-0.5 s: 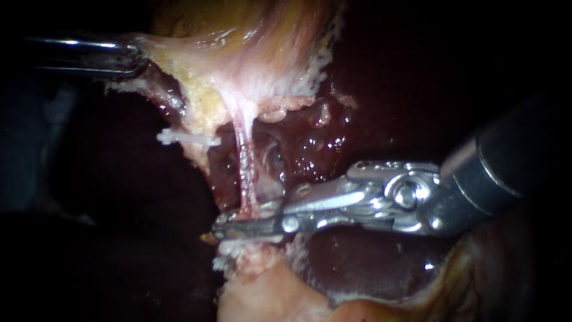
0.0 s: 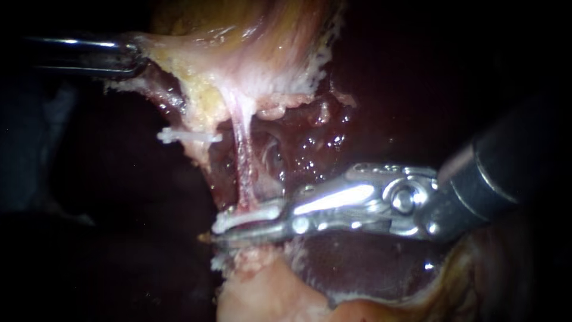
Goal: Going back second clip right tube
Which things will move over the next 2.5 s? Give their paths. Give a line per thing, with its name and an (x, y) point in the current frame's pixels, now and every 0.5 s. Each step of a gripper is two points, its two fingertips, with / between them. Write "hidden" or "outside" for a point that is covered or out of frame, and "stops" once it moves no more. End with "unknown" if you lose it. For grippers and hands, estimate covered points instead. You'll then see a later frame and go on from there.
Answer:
white surgical clip: (248, 217) (248, 211) (248, 205) (250, 201) (257, 201) (262, 201)
yellowish gallbladder: (238, 49) (238, 49) (239, 48) (243, 48) (250, 50) (258, 51)
left gripper: (143, 50)/(146, 67) (143, 50)/(146, 67) (143, 49)/(146, 66) (149, 53)/(151, 70) (162, 63)/(164, 80) (181, 76)/(181, 93)
right gripper: (220, 215)/(212, 239) (253, 198)/(246, 234) (285, 182)/(281, 230) (314, 167)/(310, 223) (336, 154)/(333, 211) (345, 149)/(342, 207)

